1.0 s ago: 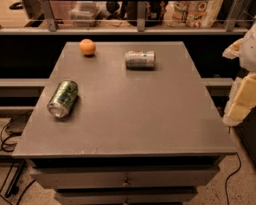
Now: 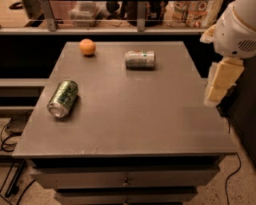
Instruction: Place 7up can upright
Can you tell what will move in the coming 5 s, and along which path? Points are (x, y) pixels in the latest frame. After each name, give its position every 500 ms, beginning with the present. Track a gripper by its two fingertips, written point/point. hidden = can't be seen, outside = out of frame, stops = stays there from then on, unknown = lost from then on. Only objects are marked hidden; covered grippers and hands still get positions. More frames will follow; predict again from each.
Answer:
robot gripper: (210, 104)/(202, 40) (196, 97)/(188, 36) (182, 91)/(174, 32) (166, 81)/(159, 29) (150, 72)/(144, 26) (147, 72)/(142, 29) (140, 70)/(139, 33) (140, 72)/(137, 40) (143, 75)/(138, 45) (142, 77)/(138, 49) (141, 72)/(138, 53)

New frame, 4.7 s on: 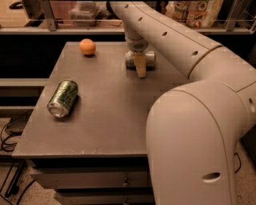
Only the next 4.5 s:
silver 7up can: (140, 59) (140, 60) (141, 59) (145, 57) (148, 56) (158, 58) (164, 59) (167, 61) (164, 64) (160, 70)
robot gripper: (142, 76)/(138, 50) (140, 70)/(138, 54) (141, 67)/(140, 54) (143, 65)/(145, 53) (146, 64)/(146, 51) (153, 64)/(155, 50) (158, 65)/(160, 52) (159, 67)/(161, 55) (155, 69)/(159, 58) (152, 72)/(157, 60)

